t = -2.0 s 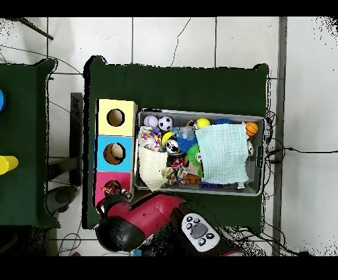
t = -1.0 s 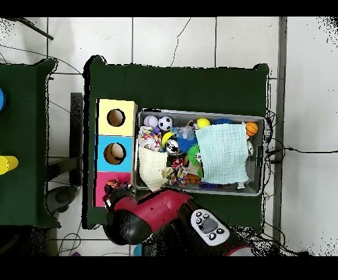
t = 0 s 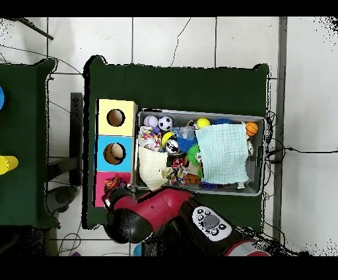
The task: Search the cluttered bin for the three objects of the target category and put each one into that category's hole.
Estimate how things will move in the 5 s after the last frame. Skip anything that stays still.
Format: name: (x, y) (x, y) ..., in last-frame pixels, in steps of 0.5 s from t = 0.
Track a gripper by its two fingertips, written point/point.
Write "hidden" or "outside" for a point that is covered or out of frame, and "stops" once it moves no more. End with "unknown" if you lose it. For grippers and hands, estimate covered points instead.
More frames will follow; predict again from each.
blue bowl: (1, 98) (1, 98) (1, 97) (1, 92) (1, 90) hidden hidden hidden hidden hidden hidden
gripper: (110, 186)/(118, 180) (107, 188)/(116, 181) (106, 190)/(114, 182) (109, 187)/(117, 180) (112, 181)/(120, 174) (114, 180)/(123, 174) (118, 180)/(127, 174) (112, 180)/(122, 175) (107, 183)/(117, 178) (107, 198)/(117, 193) (106, 202)/(116, 197)

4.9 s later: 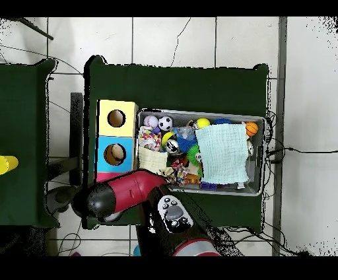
gripper: (106, 202)/(116, 196) (112, 212)/(121, 206) (118, 211)/(127, 205) (133, 207)/(142, 201) (149, 198)/(158, 194) (174, 181)/(185, 178) (196, 169)/(207, 167) (202, 158)/(212, 156) (195, 149)/(205, 147) (203, 140)/(214, 137) (211, 134)/(221, 130)

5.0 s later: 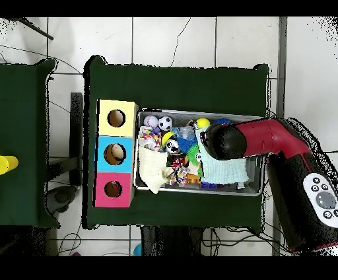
light blue cloth: (223, 154) (223, 154) (223, 154) (224, 154) (225, 155) (226, 156) (226, 156) (226, 157) (226, 157) (222, 157) (215, 158)
gripper: (210, 134)/(220, 130) (209, 139)/(219, 136) (211, 140)/(220, 136) (216, 136)/(225, 132) (218, 138)/(227, 135) (222, 139)/(223, 138) (222, 139)/(222, 139) (220, 141)/(220, 141) (227, 144)/(227, 144) (215, 143)/(215, 143) (202, 149)/(202, 149)

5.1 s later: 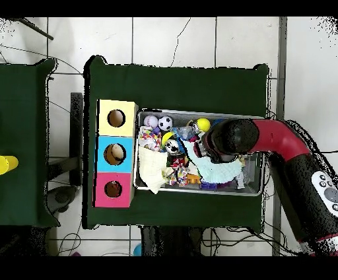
light blue cloth: (213, 158) (205, 158) (190, 158) stops
gripper: (200, 150)/(200, 150) (188, 149)/(188, 149) (167, 150)/(167, 150) (168, 152)/(168, 152) (174, 154)/(174, 154) (173, 154)/(173, 154) (166, 157)/(175, 151) (171, 156)/(179, 150) (187, 150)/(196, 144) (210, 144)/(220, 139) (216, 143)/(226, 139)

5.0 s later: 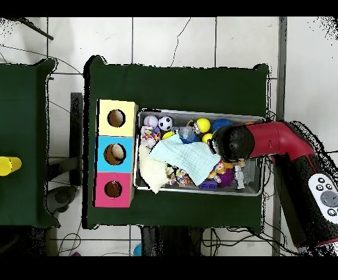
gripper: (216, 143)/(226, 139) (219, 149)/(228, 145) (224, 155)/(233, 150) (220, 152)/(229, 148) (209, 148)/(217, 143) (213, 149)/(222, 144) (227, 150)/(237, 145) (227, 152)/(237, 148) (227, 158)/(236, 154) (234, 167)/(243, 163) (237, 170)/(246, 166)

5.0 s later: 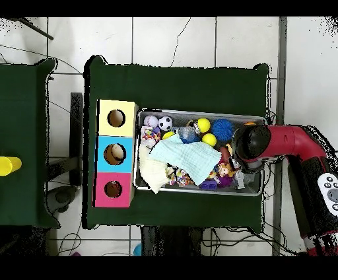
blue bowl: hidden hidden hidden hidden hidden hidden hidden hidden (4, 98) (17, 91) (21, 97)
gripper: (237, 170)/(246, 166) (238, 173)/(248, 170) (237, 170)/(246, 168) (235, 168)/(244, 165) (231, 165)/(240, 162) (227, 167)/(236, 163) (226, 168)/(235, 165) (226, 167)/(236, 163) (227, 167)/(236, 163) (228, 166)/(237, 162) (232, 164)/(233, 164)

